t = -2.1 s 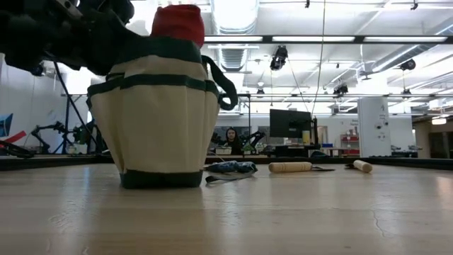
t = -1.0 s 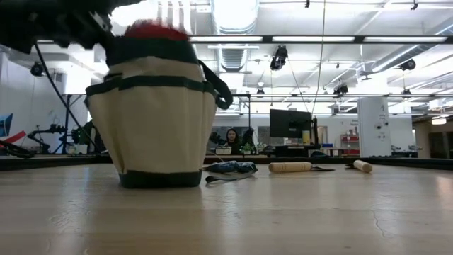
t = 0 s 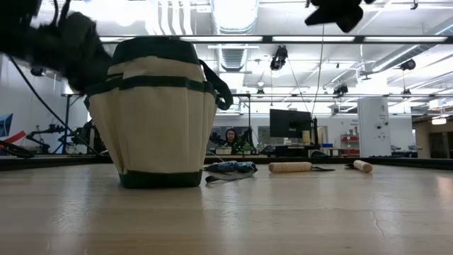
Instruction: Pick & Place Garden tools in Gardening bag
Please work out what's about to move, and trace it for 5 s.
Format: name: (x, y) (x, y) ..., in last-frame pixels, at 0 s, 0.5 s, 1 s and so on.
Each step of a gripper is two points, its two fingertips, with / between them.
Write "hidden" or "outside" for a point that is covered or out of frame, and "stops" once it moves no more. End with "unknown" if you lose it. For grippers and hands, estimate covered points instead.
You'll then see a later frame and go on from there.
beige and green gardening bag: (156, 113) (156, 112) (157, 111) (159, 111) (161, 111) (166, 111) stops
robot's left gripper: (130, 88)/(134, 76) (126, 114)/(130, 99) (136, 111)/(139, 102) (122, 83)/(113, 65) (122, 100)/(110, 85) (153, 97)/(143, 89) (148, 100)/(138, 88) (143, 98)/(133, 86) (141, 77)/(132, 62) (136, 66)/(130, 51) (137, 65)/(133, 51)
robot's right gripper: (311, 7)/(306, 23) (304, 10)/(303, 22) (302, 10)/(300, 22) (305, 16)/(304, 26) (306, 17)/(304, 27) (305, 16)/(304, 26) (311, 25)/(310, 36) (307, 39)/(306, 50) (281, 79)/(283, 88) (272, 124)/(277, 130) (247, 138)/(254, 144)

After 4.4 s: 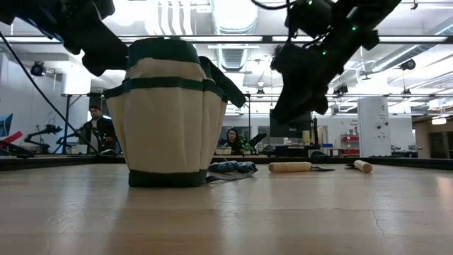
dark-handled pruning shears: (230, 168) (230, 168) (230, 168) (238, 167) (248, 156) (260, 88) (261, 27) (257, 29) hidden hidden hidden
robot's left gripper: (136, 67)/(130, 52) (137, 65)/(133, 52) (137, 64)/(133, 50) (137, 65)/(133, 51) (136, 65)/(133, 51) (137, 64)/(133, 51) (144, 50)/(140, 35) (160, 17)/outside outside outside outside
robot's right gripper: (273, 120)/(277, 125) (251, 133)/(258, 140) (235, 152)/(241, 156) (239, 172)/(244, 172) (253, 155)/(254, 155) (265, 88)/(266, 88) (273, 29)/(273, 28) (266, 14)/(266, 12) outside outside outside

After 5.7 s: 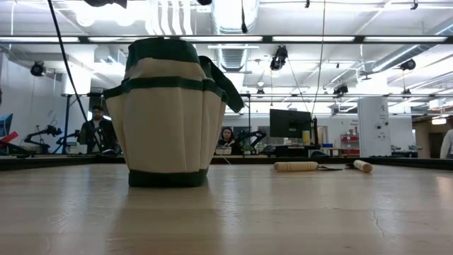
dark-handled pruning shears: hidden (200, 2) (205, 5) (209, 1) hidden hidden hidden hidden (182, 19) (175, 22) (171, 24)
robot's left gripper: outside outside outside outside outside outside outside outside (176, 31)/(172, 34) (165, 34)/(161, 38) (171, 29)/(167, 33)
robot's right gripper: outside outside outside outside outside outside outside outside outside/(295, 3) outside/(292, 3) outside/(290, 6)

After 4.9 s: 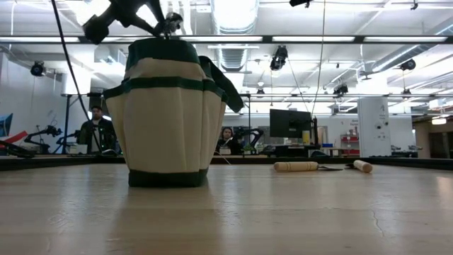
dark-handled pruning shears: (170, 25) (173, 23) (174, 21) (174, 22) (176, 20) (181, 13) (185, 17) (188, 20) hidden hidden hidden
robot's left gripper: (169, 34)/(165, 38) (172, 27)/(168, 31) (172, 24)/(168, 28) (173, 25)/(169, 29) (176, 25)/(172, 29) (182, 19)/(179, 23) (184, 18)/(180, 22) (184, 17)/(180, 21) (186, 15)/(178, 26) outside/(162, 12) (139, 19)/(141, 29)
robot's right gripper: outside/(291, 5) (278, 1)/(284, 10) outside outside outside outside outside/(198, 5) outside/(188, 6) outside/(190, 4) outside outside

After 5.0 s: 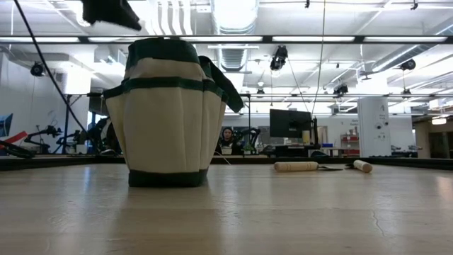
beige and green gardening bag: (168, 113) (168, 113) (168, 113) (171, 116) (173, 115) (173, 115) (177, 116) (180, 117) (184, 118) stops
dark-handled pruning shears: hidden hidden (144, 4) (160, 30) (170, 4) (167, 11) (166, 27) (166, 42) (165, 55) stops
robot's left gripper: (139, 19)/(141, 29) (146, 35)/(151, 38) (153, 35)/(155, 32) (153, 35)/(155, 33) (153, 35)/(156, 32) (153, 35)/(156, 32) (153, 35)/(156, 32) (153, 34)/(156, 32) (153, 34)/(156, 32) (158, 12)/outside (138, 31)/(124, 14)
robot's right gripper: outside outside outside outside outside outside (150, 0)/(151, 5) (156, 18)/(156, 22) (164, 28)/(166, 33) (167, 36)/(169, 40) (168, 31)/(170, 35)

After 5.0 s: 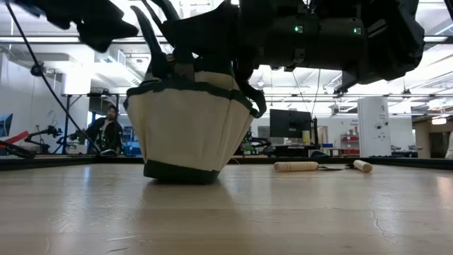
dark-handled pruning shears: (168, 55) (168, 55) (168, 55) (167, 55) (167, 55) (167, 55) (177, 61) (184, 73) (188, 86) (184, 86) (189, 85)
robot's left gripper: (138, 31)/(124, 14) (135, 33)/(120, 16) (160, 15)/outside (155, 23)/(147, 14) (154, 22)/(148, 16) (156, 26)/(151, 20) (168, 29)/(163, 24) (183, 44)/(178, 39) (187, 63)/(183, 60) (187, 60)/(179, 53) (191, 49)/(183, 39)
robot's right gripper: (168, 31)/(170, 35) (167, 30)/(169, 34) (166, 27)/(168, 32) (166, 27)/(167, 31) (165, 24)/(169, 34) outside/(177, 15) (197, 6)/(205, 24) (197, 14)/(206, 31) stops

